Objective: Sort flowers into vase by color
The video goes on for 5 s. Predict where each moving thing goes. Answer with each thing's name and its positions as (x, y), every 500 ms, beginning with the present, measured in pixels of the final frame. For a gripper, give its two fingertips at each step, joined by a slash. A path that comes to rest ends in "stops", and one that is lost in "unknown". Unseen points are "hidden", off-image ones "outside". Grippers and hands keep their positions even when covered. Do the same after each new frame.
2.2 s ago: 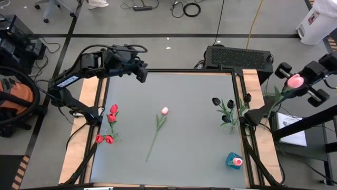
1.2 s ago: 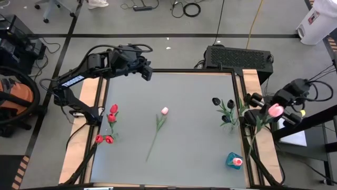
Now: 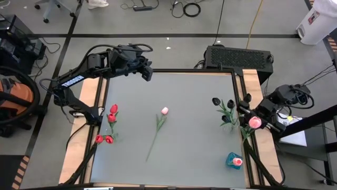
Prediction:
pink tulip: (247, 132) (242, 136) (242, 136) (234, 139) (234, 141) (234, 143) (233, 144) (231, 143) (235, 141) stops
robot's left gripper: (148, 60)/(151, 63) (148, 61)/(152, 63) (149, 61)/(152, 64) (149, 61)/(152, 64) (149, 61)/(152, 64) (149, 61)/(152, 64) (149, 61)/(152, 64) (149, 61)/(152, 64) (149, 61)/(152, 64) (151, 68)/(154, 70) (159, 88)/(162, 89)
robot's right gripper: (248, 133)/(248, 133) (241, 137)/(241, 137) (241, 137)/(241, 137) (234, 140)/(234, 140) (232, 141)/(232, 141) (234, 141)/(232, 140) (238, 143)/(231, 139) (244, 144)/(234, 139) (257, 138)/(245, 134) (262, 125)/(250, 119) (262, 104)/(250, 98)

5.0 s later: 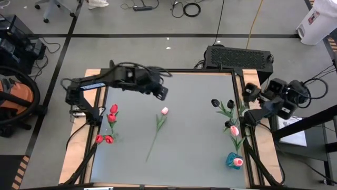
robot's left gripper: (159, 88)/(162, 89) (157, 104)/(160, 106) (159, 111)/(163, 113) (161, 111)/(164, 113) (160, 101)/(163, 104) (149, 108)/(151, 110) (147, 104)/(150, 105) (157, 107)/(160, 108) (158, 117)/(161, 118) (160, 118)/(163, 119) (161, 118)/(164, 119)
robot's right gripper: (262, 104)/(250, 98) (269, 92)/(258, 84) (266, 95)/(256, 87) (256, 102)/(248, 94) (256, 102)/(248, 94) (253, 103)/(244, 95) (239, 109)/(233, 100) stops

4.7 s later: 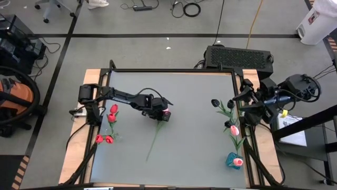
pink tulip: (158, 128) (158, 128) (167, 115) (177, 100) (188, 80) (194, 72) (199, 80) (203, 85) (203, 88) (204, 89) (210, 87)
robot's left gripper: (160, 118)/(163, 119) (162, 119)/(163, 119) (167, 116)/(167, 116) (180, 95)/(181, 95) (191, 72)/(191, 72) (193, 62)/(193, 62) (203, 72)/(203, 73) (205, 82)/(205, 82) (205, 84)/(205, 85) (205, 85)/(205, 85) (206, 84)/(206, 88)
robot's right gripper: (238, 110)/(232, 101) (239, 109)/(233, 101) (238, 110)/(232, 102) (240, 109)/(233, 101) (242, 108)/(235, 100) (241, 102)/(234, 94) (225, 99)/(222, 91) (212, 93)/(211, 86) (201, 102)/(200, 95) (200, 99)/(200, 94) (200, 96)/(200, 96)

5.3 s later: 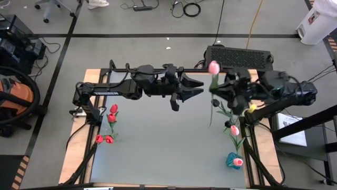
pink tulip: (213, 85) (265, 81) (266, 111) (285, 111) (265, 128) (258, 131) (255, 139) (258, 141) (263, 149) (262, 157) (255, 164)
robot's left gripper: (204, 85)/(204, 91) (194, 80)/(196, 85) (192, 73)/(194, 78) (188, 67)/(192, 71) (186, 65)/(190, 68) stops
robot's right gripper: (208, 90)/(208, 90) (252, 91)/(252, 91) (261, 116)/(261, 116) (280, 119)/(280, 119) (263, 132)/(263, 132) (256, 134)/(256, 134) (255, 141)/(255, 141) (255, 145)/(254, 145) (262, 154)/(262, 154) (261, 161)/(261, 161) (255, 167)/(255, 167)

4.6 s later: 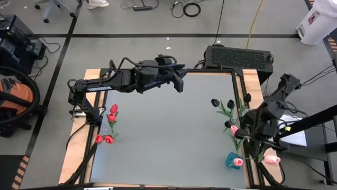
pink tulip: (261, 159) (255, 164) (252, 163) (249, 163) (241, 166) stops
robot's left gripper: (185, 65)/(189, 69) (185, 66)/(189, 70) (185, 66)/(189, 71) (185, 67)/(189, 71) (185, 67)/(189, 71) (186, 68)/(190, 72) (177, 69)/(181, 74) (140, 58)/(145, 62) (97, 52)/(103, 56) (77, 55)/(83, 58) (84, 60)/(90, 62)
robot's right gripper: (260, 163)/(259, 163) (254, 168)/(254, 168) (254, 168)/(252, 168) (253, 168)/(246, 165) (255, 168)/(244, 164) (263, 163)/(251, 159) (269, 133)/(258, 123) (245, 82)/(246, 72) (252, 60)/(257, 55) (260, 54)/(265, 51) (281, 48)/(285, 47)

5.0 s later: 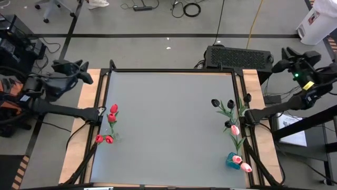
robot's left gripper: (84, 60)/(90, 62) (75, 60)/(81, 61) (83, 65)/(88, 65) (90, 70)/(95, 70) (92, 72)/(98, 73) (93, 73)/(98, 74) (93, 73)/(98, 74) (89, 75)/(95, 75) (79, 76)/(85, 74) stops
robot's right gripper: (281, 48)/(285, 47) (284, 54)/(288, 54) (260, 68)/(263, 67) (254, 73)/(256, 73) (254, 73)/(256, 73) (254, 73)/(256, 73) (256, 73)/(258, 72) (281, 77)/(283, 78) (289, 82)/(291, 83) stops

